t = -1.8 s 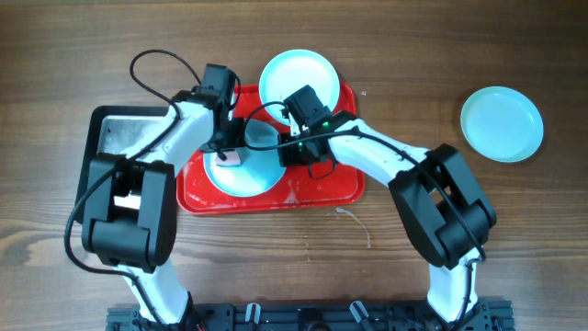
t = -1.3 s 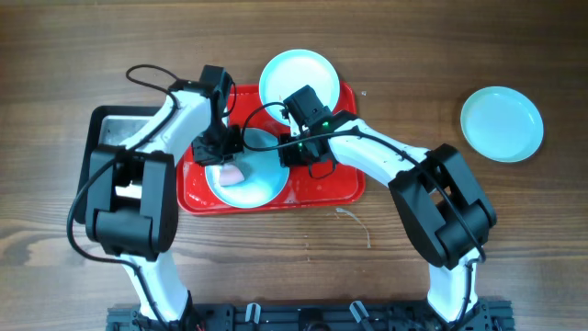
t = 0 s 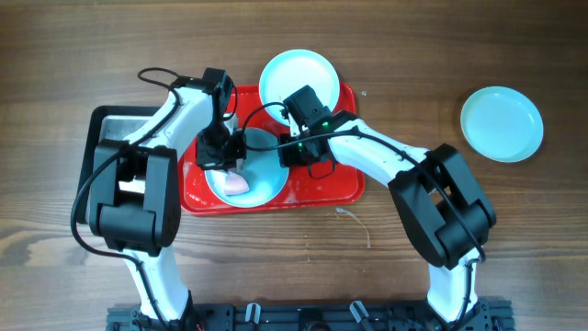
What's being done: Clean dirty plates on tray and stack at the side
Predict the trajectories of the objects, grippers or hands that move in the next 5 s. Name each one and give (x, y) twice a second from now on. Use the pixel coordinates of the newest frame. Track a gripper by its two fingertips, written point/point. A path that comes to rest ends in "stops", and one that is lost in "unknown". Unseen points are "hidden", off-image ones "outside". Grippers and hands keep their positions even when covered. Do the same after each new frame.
light blue plate: (247, 167) (247, 167) (246, 167) (247, 168) (248, 168) (244, 168) (245, 168) (244, 167) (243, 167) (260, 165) (329, 116)
pink sponge: (234, 182) (221, 168) (216, 163) (229, 171) (240, 177) (228, 173) (211, 148) (208, 141) stops
robot's left gripper: (235, 173)/(235, 173) (210, 144)/(210, 144) (218, 155)/(218, 155) (232, 161)/(232, 161) (247, 170)/(247, 170) (222, 163)/(222, 163) (205, 137)/(205, 137) (197, 126)/(197, 126) stops
robot's right gripper: (285, 159)/(285, 159) (285, 161)/(286, 161) (285, 161)/(286, 161) (287, 161)/(287, 161) (287, 161)/(287, 161) (284, 162)/(285, 162) (285, 162)/(285, 162) (276, 168)/(288, 169) (283, 169)/(283, 169) (303, 162)/(303, 162) (370, 113)/(370, 113)

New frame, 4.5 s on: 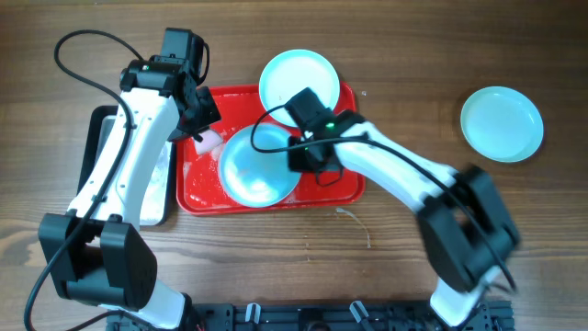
light blue plate: (260, 165) (329, 116) (327, 120) (324, 127) (326, 120) (326, 120) (326, 120) (326, 120) (326, 120) (325, 122) (325, 132)
robot's right gripper: (303, 162)/(303, 162) (370, 113)/(370, 113) (357, 96)/(358, 96) (345, 103)/(345, 103) (348, 101)/(348, 101) (348, 101)/(348, 101) (348, 101)/(348, 101) (348, 101)/(348, 101) (348, 101)/(348, 101) (346, 102)/(346, 102) (357, 122)/(357, 122)

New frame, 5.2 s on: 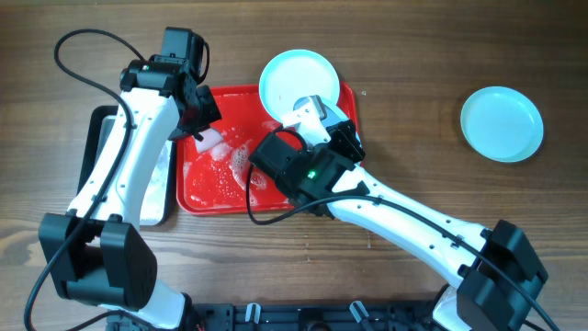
light blue plate: (326, 138) (322, 137) (322, 134) (320, 136) (320, 135) (321, 132) (331, 113) (334, 105) (322, 116) (318, 125) hidden
robot's right gripper: (351, 124)/(351, 124) (347, 122)/(348, 122) (347, 122)/(347, 122) (342, 121)/(342, 121) (344, 119)/(344, 119) (344, 119)/(344, 119) (351, 93)/(351, 93) (344, 96)/(344, 96) (338, 106)/(338, 106) (336, 111)/(336, 110) (327, 138)/(327, 138)

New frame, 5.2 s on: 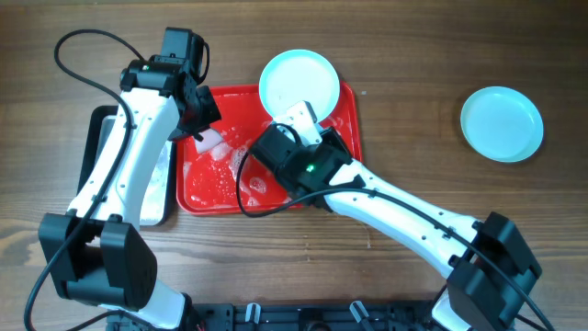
light blue plate: hidden (324, 109) (402, 92) (481, 76) (505, 112) (503, 121) stops
light blue plate: (300, 88) (300, 88) (300, 88) (300, 88) (300, 88) (300, 88) (300, 88) (300, 88) (295, 95) (285, 113) (275, 131)
robot's right gripper: (330, 138)/(331, 137) (370, 102)/(371, 102) (448, 90)/(449, 90) (522, 104)/(522, 104) (536, 141)/(536, 141) (531, 144)/(536, 153) (500, 85)/(514, 100) (338, 83)/(354, 88) (332, 103)/(340, 106) (326, 131)/(326, 131) (310, 127)/(319, 129)

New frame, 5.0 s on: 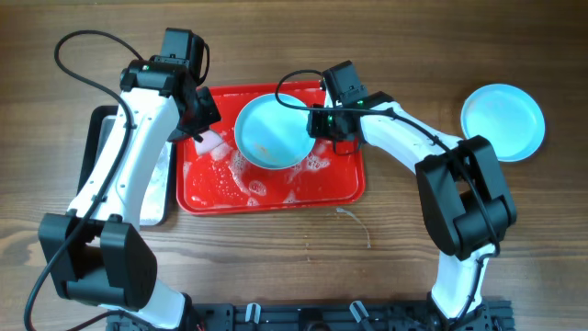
light blue plate: (275, 131) (274, 131) (275, 131) (267, 134) (265, 132) (263, 133) (260, 135) (258, 137) (256, 141) (254, 144) (256, 139)
pink sponge: (208, 142) (208, 142) (209, 143) (209, 143) (221, 141) (230, 145) (237, 151) (245, 157) (242, 161) (236, 162) (239, 156)
robot's left gripper: (197, 126)/(197, 126) (197, 127)/(197, 127) (199, 129)/(199, 129) (199, 129)/(199, 129) (209, 126)/(209, 126) (250, 126)/(250, 126) (235, 135)/(235, 135) (238, 142)/(238, 142) (245, 125)/(245, 125) (230, 163)/(230, 163) (238, 122)/(238, 122)
robot's right gripper: (310, 127)/(319, 129) (312, 107)/(324, 102) (305, 106)/(317, 100) (302, 120)/(302, 119) (304, 136)/(305, 136) (299, 138)/(300, 138) (299, 138)/(299, 138) (296, 140)/(296, 140) stops

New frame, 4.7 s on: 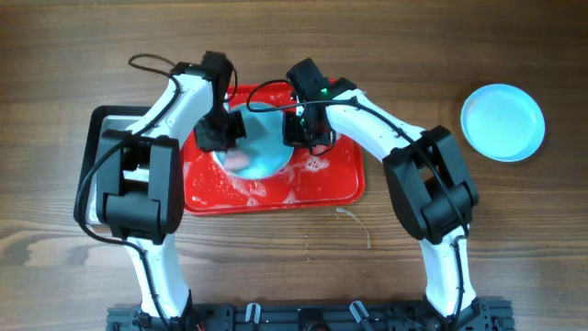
light blue plate: (254, 141) (258, 137) (261, 132) (259, 129) (257, 129) (257, 136) (257, 146) (257, 146) (256, 153) (259, 136) (261, 130)
pink sponge: (235, 159) (242, 153) (253, 151) (248, 146) (242, 135) (242, 143) (241, 165) (236, 149) (240, 169) (245, 151) (259, 142)
robot's left gripper: (232, 152)/(232, 152) (238, 131)/(238, 131) (258, 150)/(258, 150) (247, 130)/(247, 130) (236, 128)/(236, 128) (247, 111)/(247, 111) (242, 156)/(242, 156) (233, 124)/(233, 124) (233, 164)/(233, 164) (245, 141)/(245, 141) (267, 128)/(267, 128)

